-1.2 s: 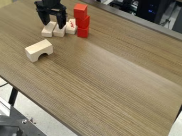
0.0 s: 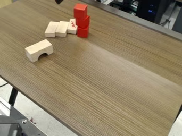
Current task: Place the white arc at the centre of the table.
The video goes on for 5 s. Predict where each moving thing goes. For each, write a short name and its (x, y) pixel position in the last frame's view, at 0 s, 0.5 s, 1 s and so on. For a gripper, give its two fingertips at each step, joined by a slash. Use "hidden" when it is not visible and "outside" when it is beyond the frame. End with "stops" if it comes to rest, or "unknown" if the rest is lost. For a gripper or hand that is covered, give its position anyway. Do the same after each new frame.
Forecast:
pale wooden arch block: (39, 51) (39, 51) (39, 51) (39, 51) (39, 51) (40, 51) (40, 51) (37, 50) (34, 49) (49, 29) (63, 9)
black robot gripper: (51, 0)/(59, 3) (38, 12)/(47, 18) (33, 25)/(42, 34) (37, 42)/(47, 51) (39, 45)/(49, 54) (40, 43)/(50, 51) (40, 41)/(50, 49) (36, 42)/(44, 49) (33, 42)/(41, 48) outside outside

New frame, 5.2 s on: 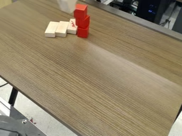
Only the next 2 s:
pale wooden arch block: (68, 1) (94, 24) (112, 42) (112, 49) (108, 54)
black robot gripper: outside outside (107, 34)/(119, 42) (107, 42)/(118, 50) (102, 48)/(114, 57)

